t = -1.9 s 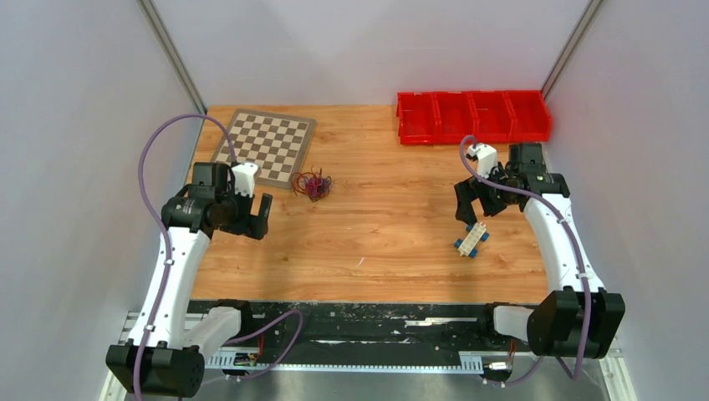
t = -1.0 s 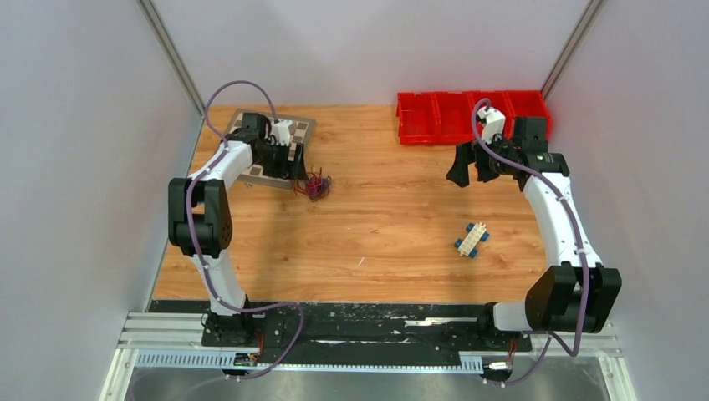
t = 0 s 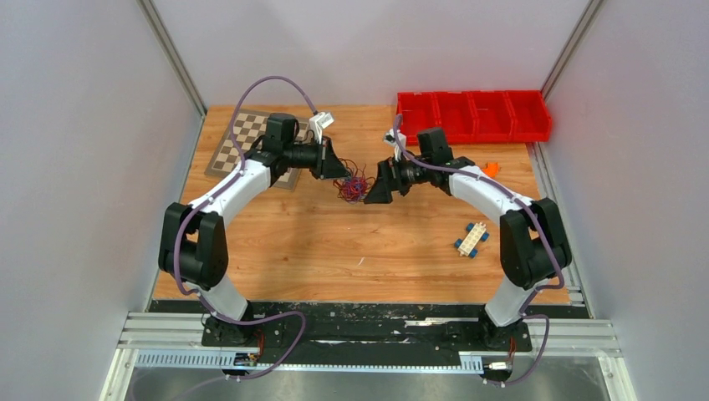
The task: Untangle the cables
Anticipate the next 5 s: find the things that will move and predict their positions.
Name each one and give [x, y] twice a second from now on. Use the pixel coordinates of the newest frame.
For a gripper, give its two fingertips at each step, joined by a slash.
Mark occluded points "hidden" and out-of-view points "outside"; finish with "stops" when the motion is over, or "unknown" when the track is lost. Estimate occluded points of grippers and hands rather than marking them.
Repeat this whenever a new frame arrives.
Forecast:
red cable: [352, 186] [355, 189] [380, 208] [359, 214] [341, 228] [333, 230] [334, 219] [341, 210] [306, 210] [280, 225] [289, 220]
red cable: [353, 187] [361, 190] [403, 208] [418, 221] [388, 216] [376, 211] [369, 201] [380, 187] [423, 180] [447, 181] [430, 183]
purple cable: [354, 186] [360, 189] [399, 208] [410, 217] [380, 213] [369, 212] [361, 201] [367, 188] [379, 181] [385, 192] [398, 212]
lavender cable: [354, 186] [360, 188] [398, 208] [406, 216] [377, 212] [362, 214] [354, 204] [358, 193] [322, 194] [294, 207] [305, 201]
dark brown cable: [352, 184] [359, 187] [400, 205] [411, 215] [380, 212] [367, 213] [358, 200] [360, 185] [321, 189] [296, 203] [308, 197]
blue cable: [353, 185] [359, 188] [397, 208] [404, 216] [375, 212] [360, 213] [352, 202] [356, 189] [318, 190] [291, 205] [301, 198]
robot's left gripper: [352, 175]/[352, 175] [350, 176]/[350, 176] [301, 210]/[301, 210] [259, 223]/[259, 223] [284, 199]/[303, 208] [359, 200]/[367, 213] [347, 196]/[347, 196] [363, 182]/[363, 182] [318, 180]/[318, 180] [286, 200]/[286, 200] [290, 198]/[290, 198]
robot's right gripper: [365, 200]/[378, 191] [365, 192]/[365, 192] [422, 210]/[423, 210] [445, 216]/[446, 216] [401, 208]/[401, 208] [382, 199]/[382, 199] [405, 184]/[419, 181] [373, 195]/[380, 193] [423, 178]/[424, 178] [453, 184]/[454, 184] [443, 179]/[444, 179]

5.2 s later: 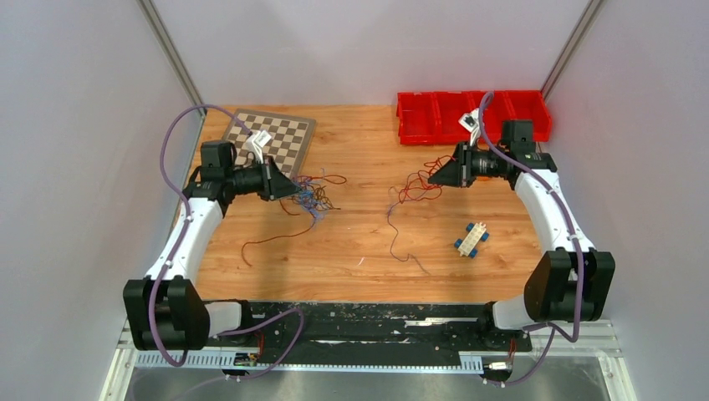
red cable: [292, 218] [301, 222] [303, 224] [305, 224] [322, 219] [356, 218] [342, 230] [357, 209] [387, 209] [399, 210] [380, 219]
red cable: [423, 184] [421, 230] stops
purple cable: [403, 219] [389, 242] [388, 244] [388, 244] [388, 244] [390, 245] stops
lavender cable: [310, 198] [313, 207] [315, 207] [320, 203] [340, 198] [374, 193] [358, 206] [377, 176] [408, 176] [412, 185] [389, 198]
dark brown cable: [314, 195] [312, 205] [314, 206] [319, 202] [340, 195] [373, 187] [356, 194] [363, 171] [367, 178] [375, 186] [370, 194]
blue cable: [306, 195] [311, 206] [313, 207] [317, 203] [338, 198] [373, 192] [355, 204] [372, 174] [403, 174] [407, 182] [385, 196]
robot's left gripper: [302, 190]/[302, 190] [288, 207]/[303, 206] [299, 213]/[313, 211] [315, 208]/[315, 208] [288, 191]/[288, 191] [308, 192]/[321, 206] [348, 201]/[354, 215] [309, 205]/[309, 205] [243, 226]/[243, 226] [234, 239]/[234, 240] [318, 181]/[330, 204]
robot's right gripper: [429, 180]/[429, 179] [429, 198]/[446, 194] [375, 200]/[389, 194] [325, 212]/[337, 206] [374, 185]/[375, 185] [369, 188]/[369, 188] [357, 186]/[357, 185] [406, 144]/[407, 144] [448, 131]/[448, 131] [434, 143]/[434, 143] [364, 172]/[364, 172]

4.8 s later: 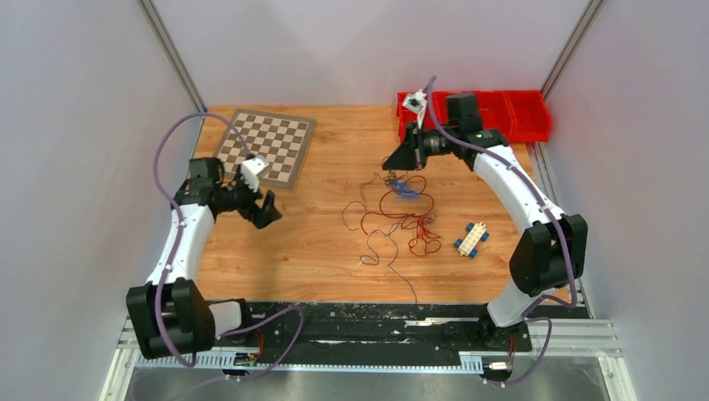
red cable: [399, 209] [358, 230] [336, 237] [342, 225] [370, 211] [409, 194] [412, 203] [411, 210] stops
lavender cable: [408, 192] [368, 205] [345, 205] [345, 189] [366, 175] [440, 162] [415, 184] [391, 200] stops
dark brown cable: [383, 191] [355, 198] [333, 198] [331, 180] [307, 188] [259, 215] [280, 225] [300, 231] stops
blue cable: [403, 189] [365, 203] [340, 202] [338, 186] [310, 181] [252, 194] [278, 214] [302, 227] stops
robot's left gripper: [262, 198]/[280, 216] [357, 195]/[362, 205] [319, 204]/[319, 204] [339, 178]/[339, 178] [317, 175]/[317, 175] [248, 191]/[248, 191] [274, 182]/[274, 182] [271, 190]/[291, 192] [312, 207]/[325, 221] [324, 205]/[337, 213] [324, 204]/[337, 211]
robot's right gripper: [384, 166]/[385, 165] [356, 167]/[356, 166] [429, 135]/[430, 135] [355, 192]/[364, 182] [382, 169]/[383, 169] [445, 156]/[446, 156] [412, 159]/[420, 154] [425, 188]/[443, 179] [427, 212]/[441, 205] [390, 196]/[400, 188] [389, 199]/[389, 198]

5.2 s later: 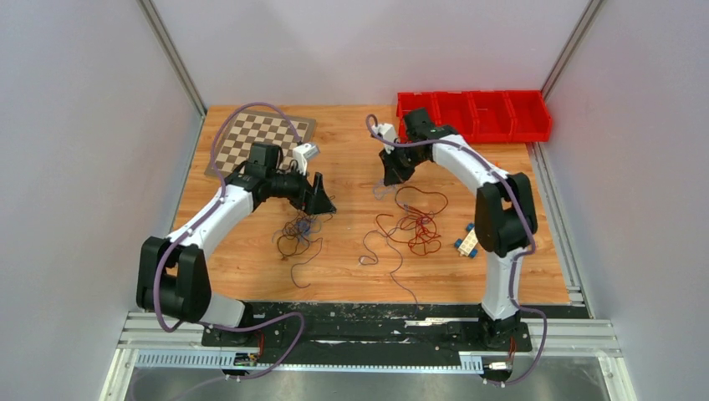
red cable: [411, 210] [367, 195] [374, 194] [360, 185] [360, 184] [364, 176] [368, 178] [368, 187] stops
lavender cable: [387, 194] [380, 145] [385, 127] [406, 101] [471, 84] [520, 96] [537, 87] [524, 108] stops
robot's left gripper: [321, 200]/[336, 209] [327, 173]/[339, 192] [383, 162]/[394, 182] [365, 173]/[365, 173] [370, 169]/[370, 169] [375, 165]/[375, 165] [377, 165]/[377, 165] [364, 170]/[378, 174] [332, 173]/[348, 176] [319, 181]/[334, 188] [313, 177]/[328, 185]
robot's right gripper: [385, 184]/[386, 184] [381, 132]/[381, 132] [370, 119]/[370, 118] [410, 83]/[411, 82] [496, 62]/[497, 62] [544, 83]/[545, 83] [550, 78]/[562, 79] [510, 91]/[541, 86] [390, 177]/[402, 163] [391, 245]/[393, 218] [385, 236]/[385, 231]

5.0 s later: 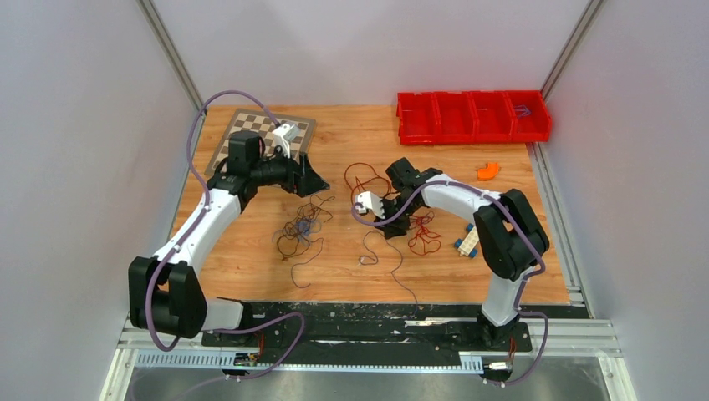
red cable: [421, 234] [421, 234] [421, 234] [421, 234] [400, 225] [373, 202] [366, 198] stops
purple cable: [391, 250] [391, 250] [391, 250] [386, 250] [366, 213] [367, 162] [378, 128] [389, 109] [390, 138] [385, 178] [377, 193]
robot's left gripper: [313, 177]/[328, 184] [307, 174]/[323, 184] [309, 175]/[324, 185] [307, 174]/[323, 184] [305, 168]/[322, 180] [335, 147]/[348, 174] [387, 159]/[395, 180] [366, 191]/[373, 205] [362, 201]/[362, 201] [368, 161]/[368, 161] [380, 178]/[380, 178]
robot's right gripper: [386, 238]/[385, 230] [385, 163]/[386, 161] [394, 237]/[388, 210] [386, 238]/[382, 229] [384, 143]/[385, 142] [379, 121]/[379, 120] [386, 79]/[386, 77] [415, 37]/[416, 36] [437, 50]/[438, 49] [390, 154]/[390, 153] [369, 171]/[369, 164]

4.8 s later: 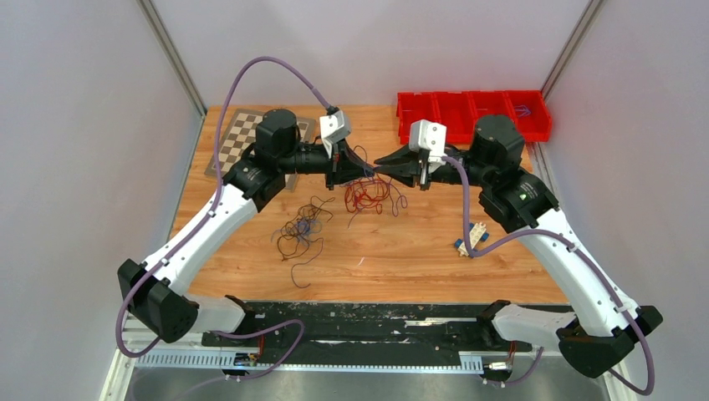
purple cable: [380, 188] [371, 203] [372, 199] [368, 197] [372, 196] [378, 204] [367, 210] [365, 212] [365, 211] [370, 196] [362, 199]
robot's left gripper: [376, 172]/[376, 172] [388, 185]/[388, 185] [390, 191]/[390, 191] [394, 196]/[394, 196] [395, 196]/[395, 196] [393, 197]/[393, 197] [396, 202]/[396, 202] stops
robot's right gripper: [372, 169]/[373, 163] [363, 174]/[365, 156] [360, 172]/[364, 147] [360, 171]/[361, 161] [365, 164]/[365, 162] [374, 175]/[376, 162] [360, 188]/[362, 165] [354, 193]/[355, 169] [365, 182]/[367, 161] [367, 182]/[367, 163] [362, 175]/[362, 167]

